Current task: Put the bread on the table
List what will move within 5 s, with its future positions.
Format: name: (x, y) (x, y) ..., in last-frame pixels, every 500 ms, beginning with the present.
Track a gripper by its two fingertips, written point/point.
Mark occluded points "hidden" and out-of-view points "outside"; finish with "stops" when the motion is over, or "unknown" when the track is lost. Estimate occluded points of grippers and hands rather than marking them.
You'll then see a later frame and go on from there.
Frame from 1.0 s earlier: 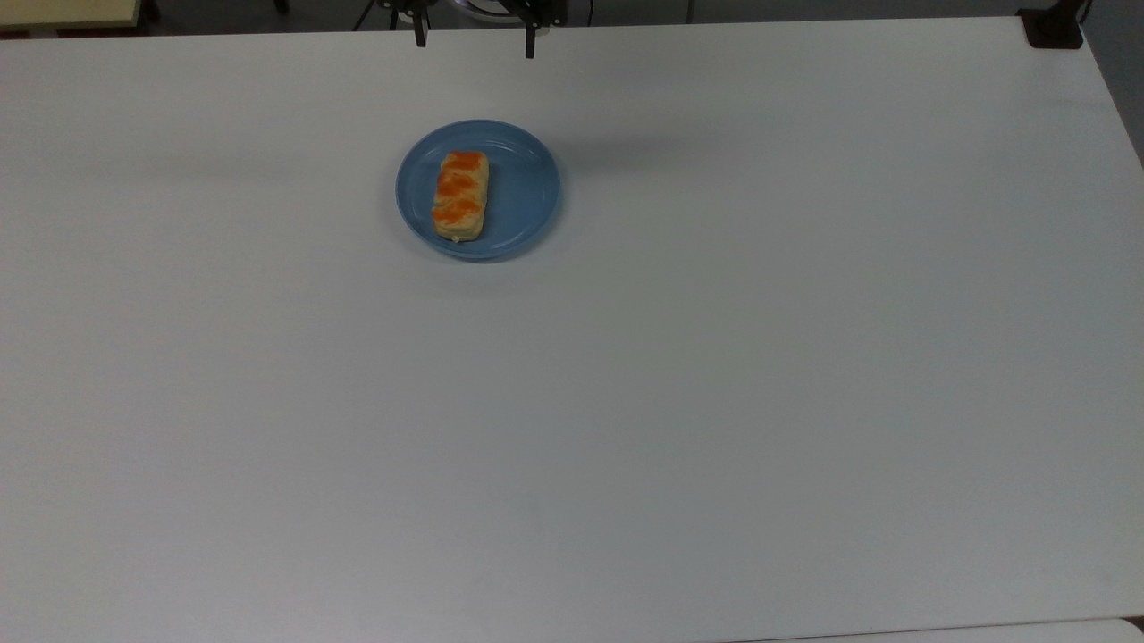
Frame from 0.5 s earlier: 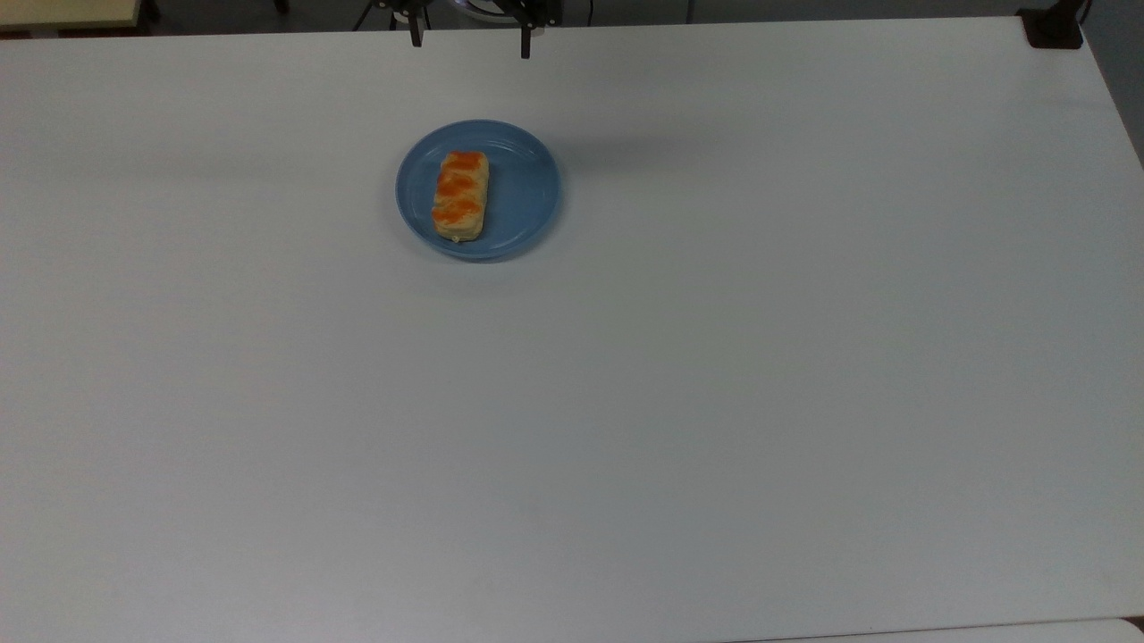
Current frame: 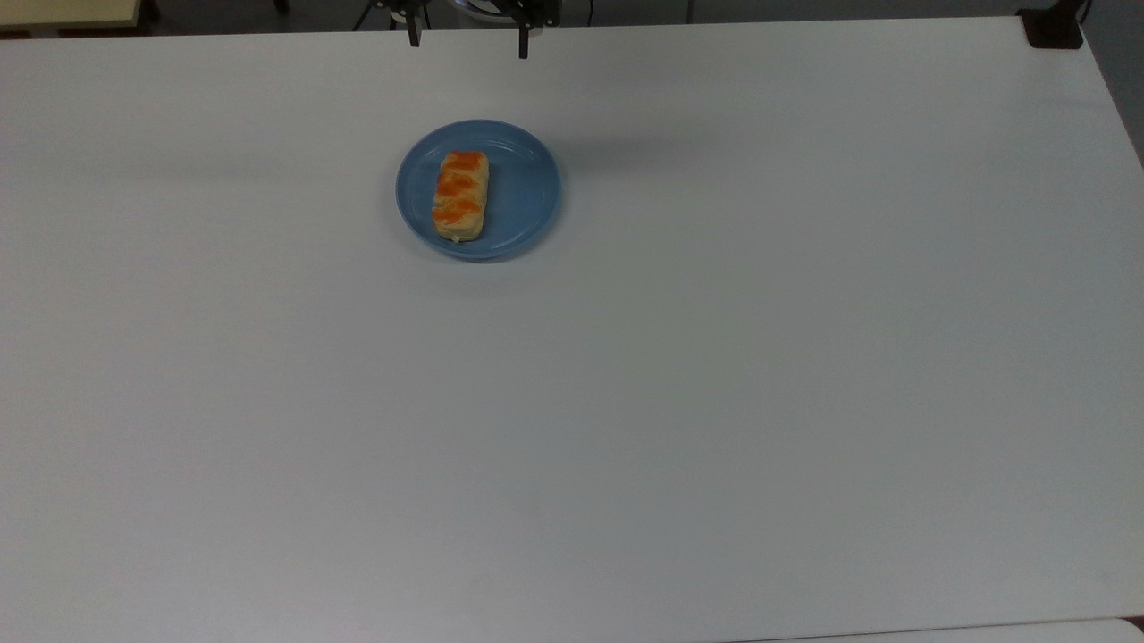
golden bread roll: (461, 197) (461, 197) (461, 197) (461, 197) (461, 197) (459, 192) (448, 219) (459, 292) (484, 340) (488, 359) (488, 363)
black two-finger gripper: (415, 46)/(524, 57) (413, 59)/(518, 71) (430, 130)/(522, 140) (414, 181)/(497, 191) (426, 194)/(502, 204) (433, 189)/(488, 196) (424, 217)/(473, 223) (434, 292)/(484, 296) (455, 339)/(515, 342) (443, 337)/(530, 342) (442, 221)/(545, 232)

